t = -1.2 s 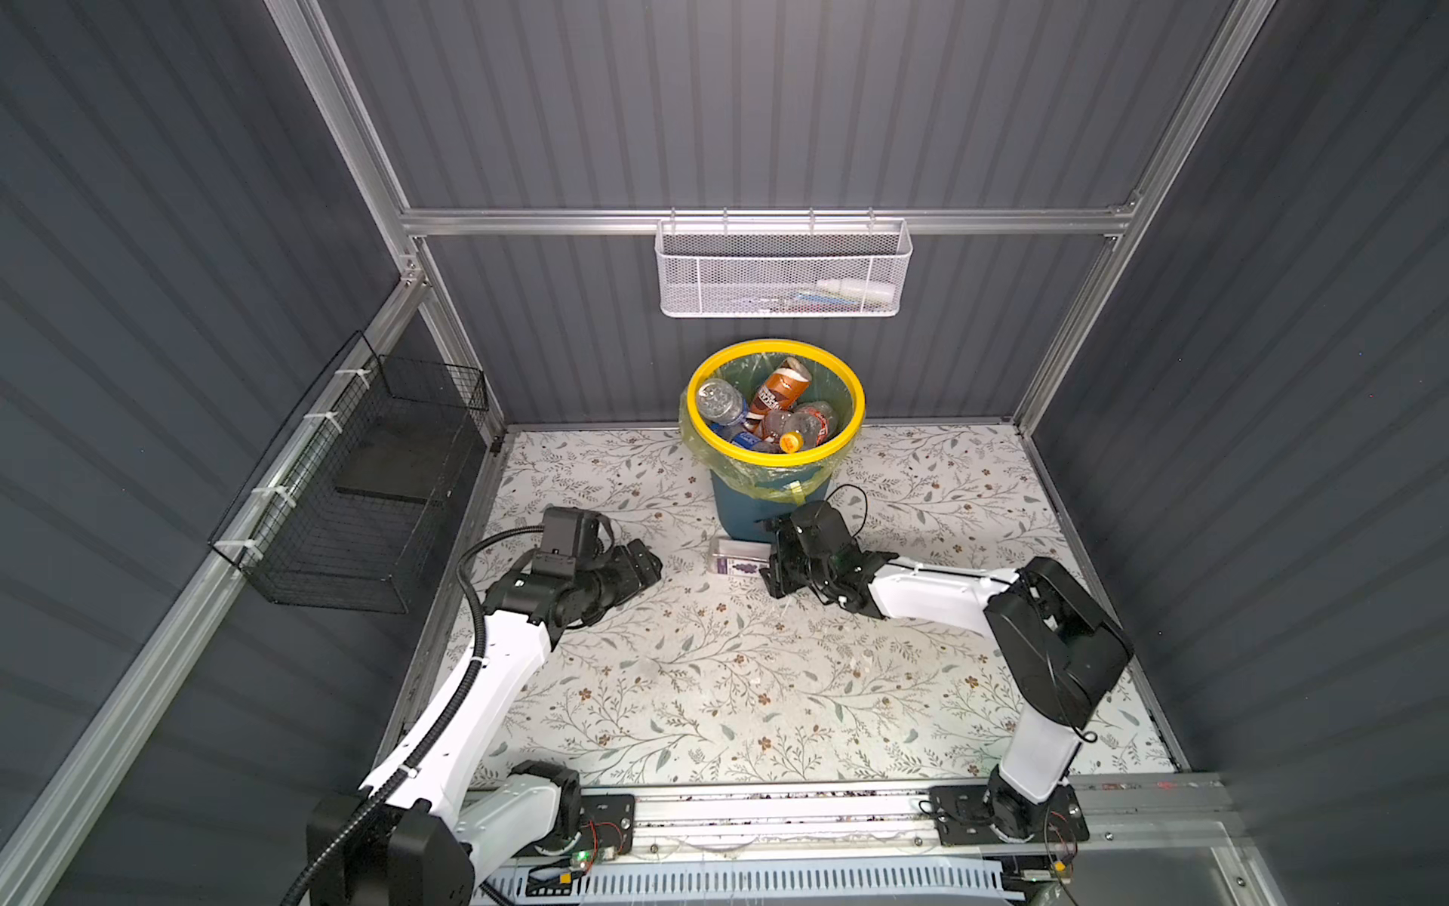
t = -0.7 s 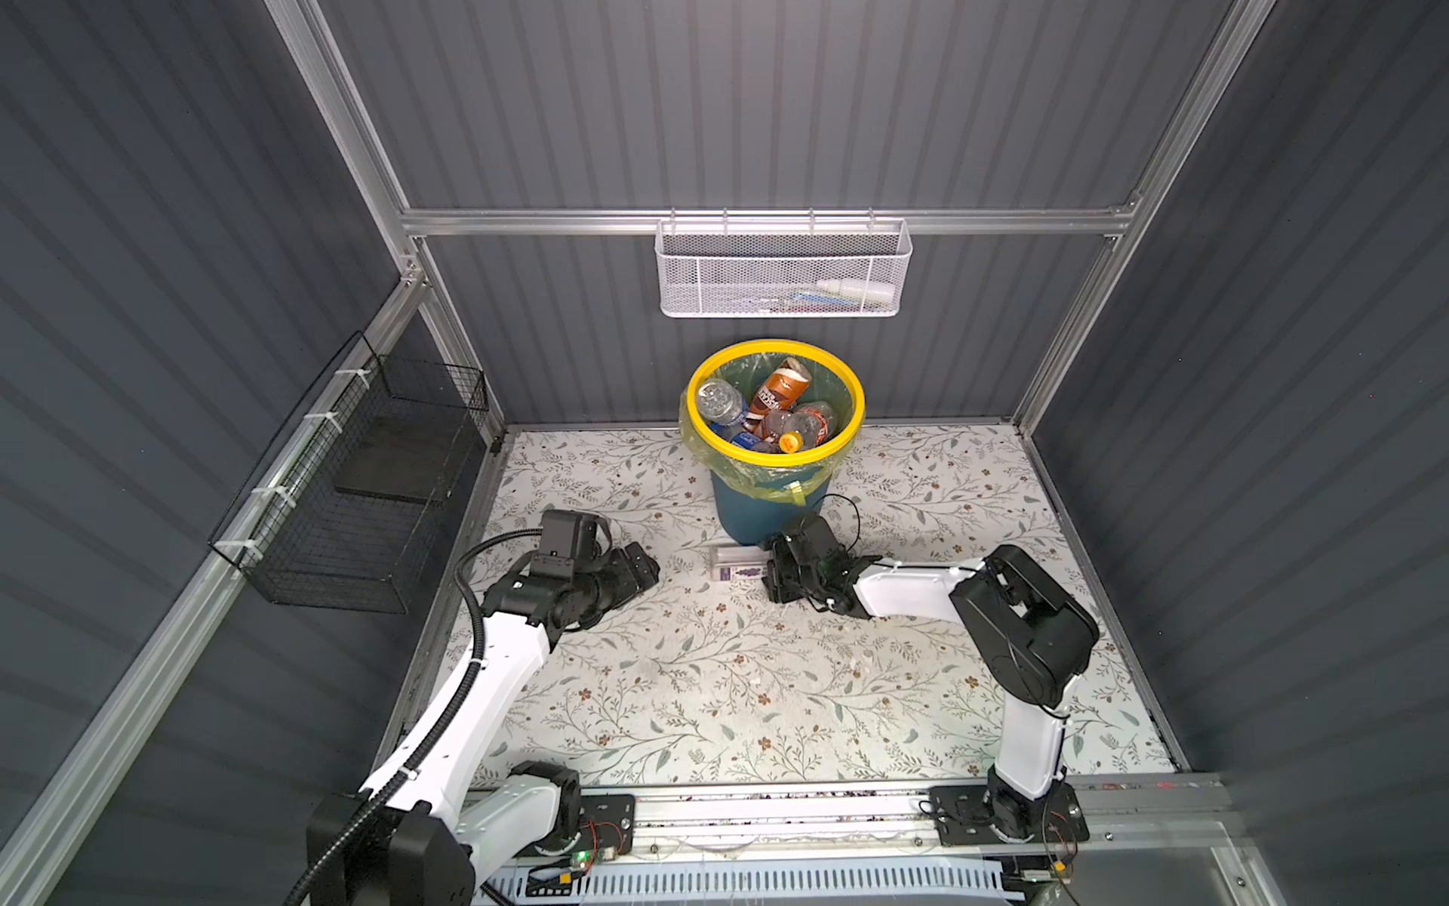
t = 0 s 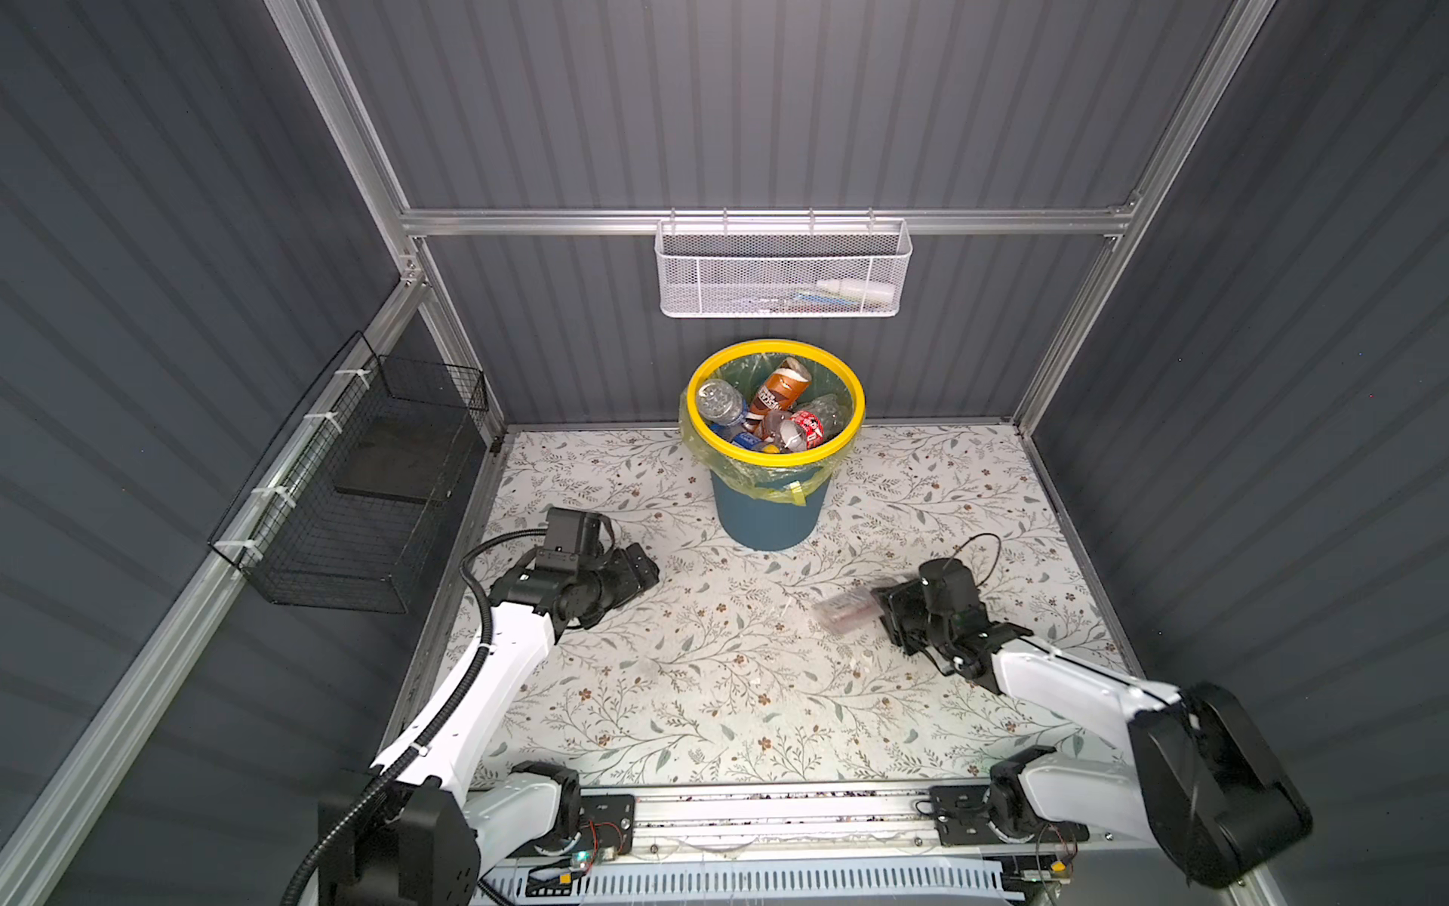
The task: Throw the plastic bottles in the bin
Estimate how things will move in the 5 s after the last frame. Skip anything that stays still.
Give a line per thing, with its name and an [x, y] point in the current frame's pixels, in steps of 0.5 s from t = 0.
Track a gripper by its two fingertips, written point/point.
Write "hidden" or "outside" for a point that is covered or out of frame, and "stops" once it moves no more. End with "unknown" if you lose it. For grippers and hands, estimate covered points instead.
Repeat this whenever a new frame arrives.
clear bottle with white cap: [854, 609] [902, 627] [916, 636] [924, 591] [914, 454] [829, 414] [795, 399] stops
left gripper: [657, 580]/[657, 564] [657, 580]/[657, 564] [657, 580]/[657, 564] [657, 579]/[657, 564] [657, 571]/[657, 557] [649, 563]/[650, 548] [633, 563]/[631, 547] [598, 573]/[590, 555] [582, 581]/[571, 566] [603, 586]/[594, 556] [624, 581]/[619, 549]
right gripper: [881, 621]/[874, 591] [924, 629]/[908, 601] [938, 639]/[920, 613] [945, 609]/[927, 583] [956, 500]/[935, 469] [968, 520]/[943, 484] [971, 563]/[952, 526] [966, 573]/[970, 539] [943, 577]/[950, 541] stops

